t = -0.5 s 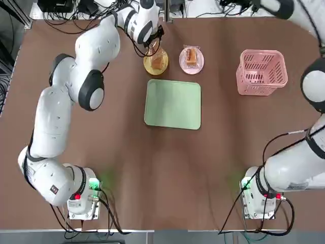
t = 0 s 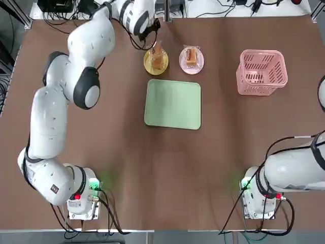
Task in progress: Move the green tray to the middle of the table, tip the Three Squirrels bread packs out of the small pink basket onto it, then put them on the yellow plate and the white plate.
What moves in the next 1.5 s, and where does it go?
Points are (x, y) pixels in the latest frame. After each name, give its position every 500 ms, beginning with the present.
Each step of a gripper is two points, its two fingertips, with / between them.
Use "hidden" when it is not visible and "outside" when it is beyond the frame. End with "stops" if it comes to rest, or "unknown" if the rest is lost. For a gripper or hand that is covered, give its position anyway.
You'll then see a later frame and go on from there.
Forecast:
left gripper: (142, 38)/(153, 34) (115, 21)/(126, 17) outside outside

